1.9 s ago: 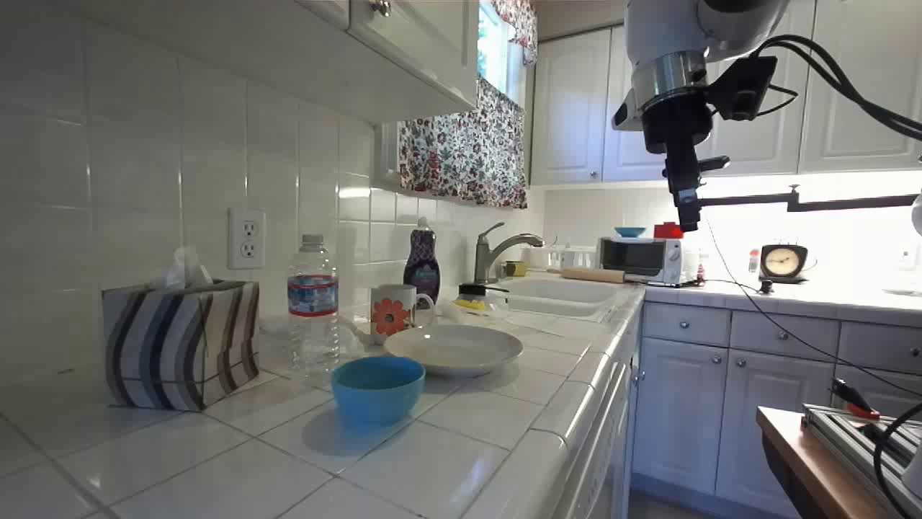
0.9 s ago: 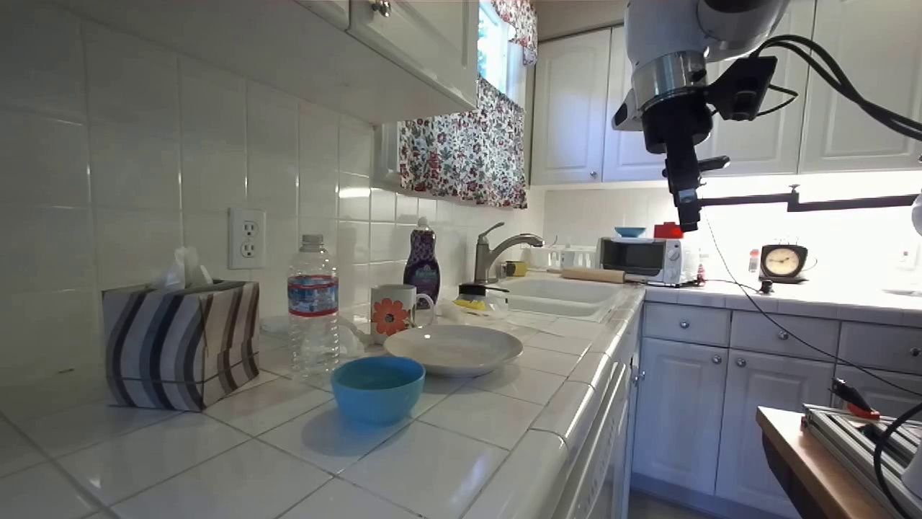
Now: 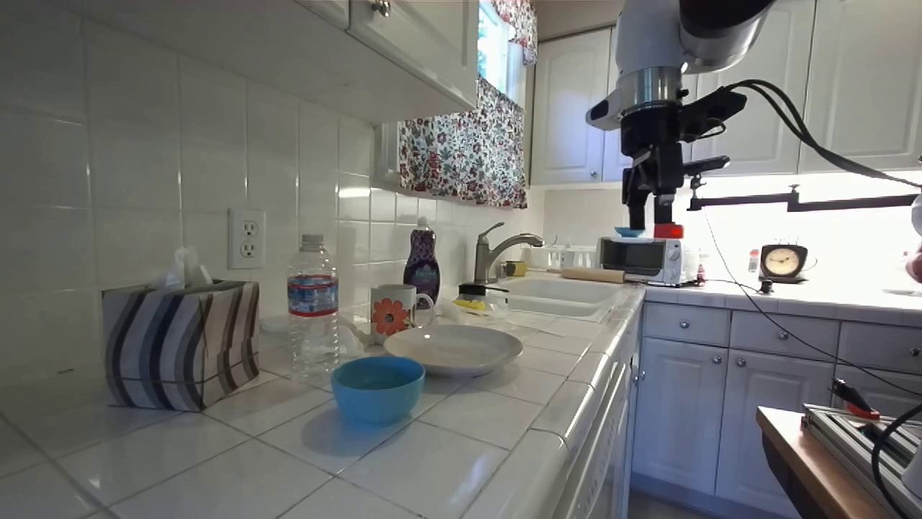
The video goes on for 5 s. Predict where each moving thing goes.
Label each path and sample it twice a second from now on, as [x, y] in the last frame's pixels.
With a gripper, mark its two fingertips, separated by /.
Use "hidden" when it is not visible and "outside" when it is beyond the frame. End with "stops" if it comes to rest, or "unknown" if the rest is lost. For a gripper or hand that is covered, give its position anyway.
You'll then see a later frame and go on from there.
gripper: [639, 230]/[663, 226] [579, 231]/[599, 229] [557, 239]/[574, 238] [523, 235]/[546, 240] [479, 256]/[517, 265] [408, 285]/[459, 296] [394, 313]/[451, 317] [391, 316]/[448, 319] [392, 330]/[450, 333] [391, 359]/[453, 360] [393, 369]/[453, 369]

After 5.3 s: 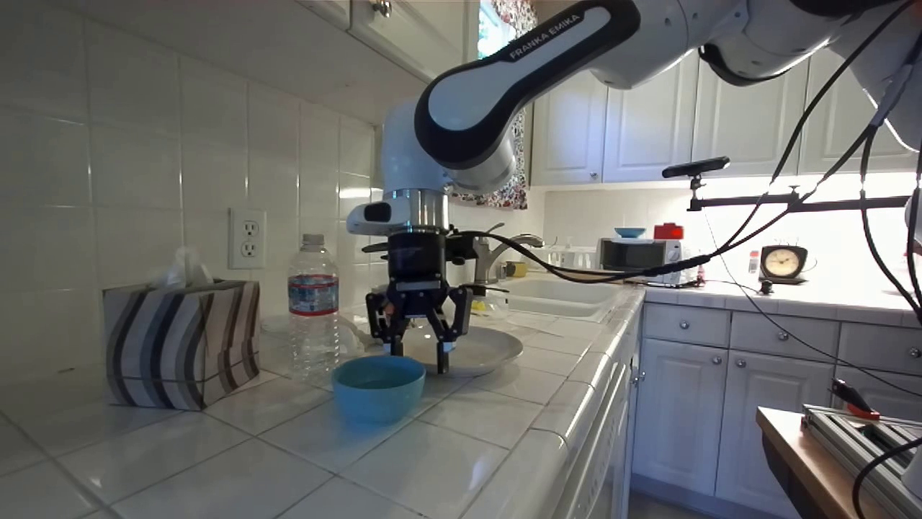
blue bowl: [377, 389] [381, 391] [388, 392] [383, 393] [374, 392] [359, 387] [348, 384] [344, 386] [349, 385] [374, 372] [386, 356]
gripper: [400, 375]/[444, 375] [416, 379]/[427, 380] [417, 379]/[425, 379] [415, 378]/[423, 379] [410, 375]/[418, 376] [403, 372]/[410, 374] [387, 369]/[394, 371] [383, 373]/[390, 376] [393, 376]/[399, 378] [421, 359]/[427, 360] [431, 346]/[438, 347]

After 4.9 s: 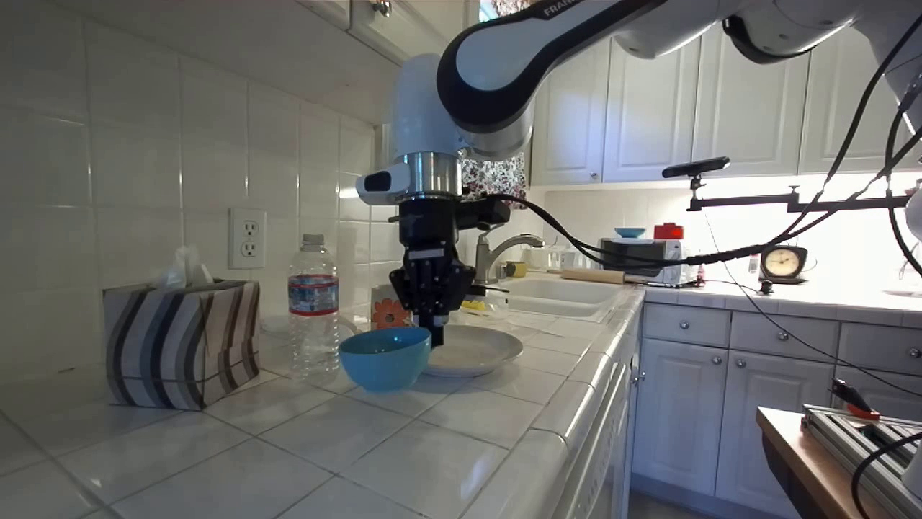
blue bowl: [385, 358] [393, 349] [402, 341] [410, 333] [416, 326] [422, 324] [428, 314] [425, 292] [422, 283] [423, 273] [430, 267]
gripper: [430, 347]/[436, 348] [453, 337]/[458, 338] [456, 330]/[460, 331] [457, 330]/[461, 332] [462, 324]/[466, 326] [466, 323]/[470, 325] [471, 313]/[473, 315] [465, 295]/[467, 297] [462, 286]/[463, 288] [460, 279]/[460, 280] [466, 273]/[467, 274]

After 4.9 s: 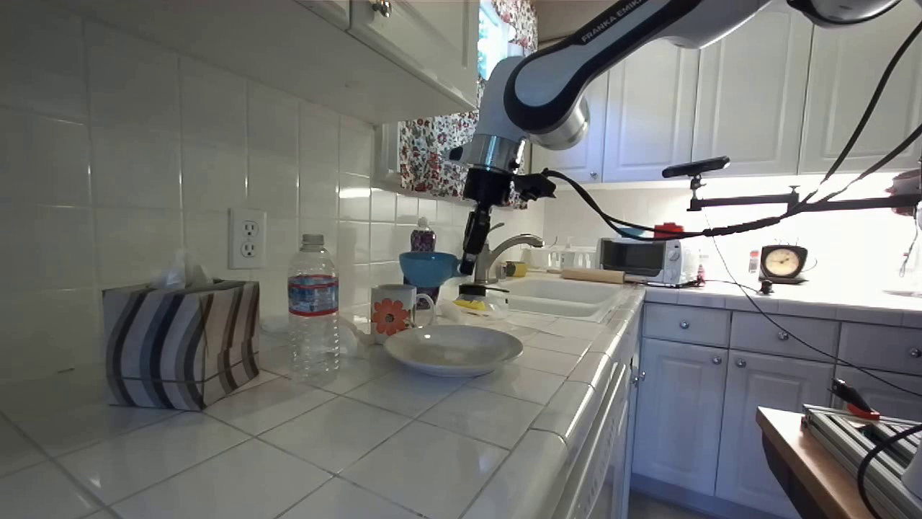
blue bowl: [429, 268] [435, 261] [440, 255] [441, 255] [438, 258] [430, 258] [419, 257] [411, 257] [404, 257] stops
gripper: [465, 274]/[466, 275] [474, 266]/[474, 267] [475, 260]/[476, 261] [474, 259]/[474, 260] [473, 264]/[474, 265] [464, 263]/[464, 264] [450, 261]/[450, 262] [441, 261]/[441, 262] [434, 261]/[434, 263] stops

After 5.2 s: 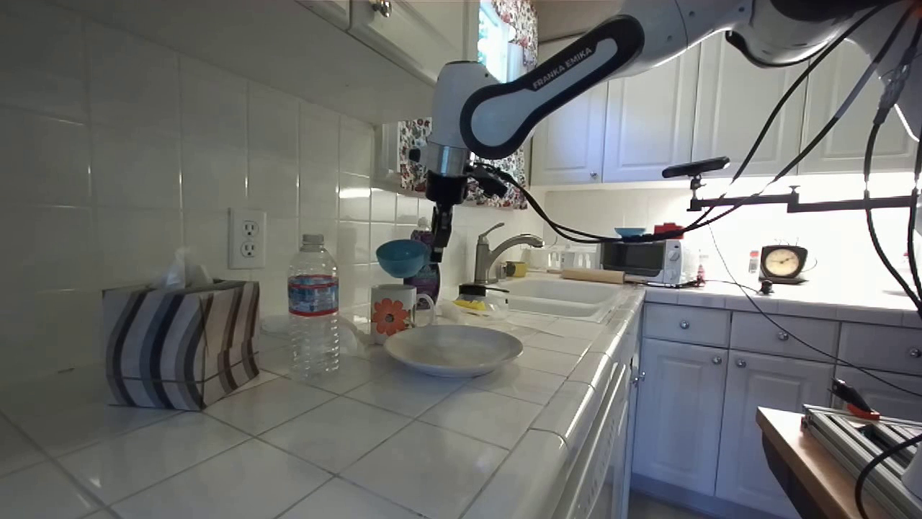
blue bowl: [402, 258] [402, 257] [406, 258] [409, 255] [409, 255] [411, 255] [416, 257] [423, 253] [423, 249] stops
gripper: [435, 259]/[435, 261] [435, 256]/[436, 258] [440, 255]/[441, 258] [442, 251]/[443, 254] [442, 249]/[443, 252] [444, 249]/[445, 252] [449, 249]/[450, 252] [456, 244]/[458, 247] [457, 235]/[458, 239] stops

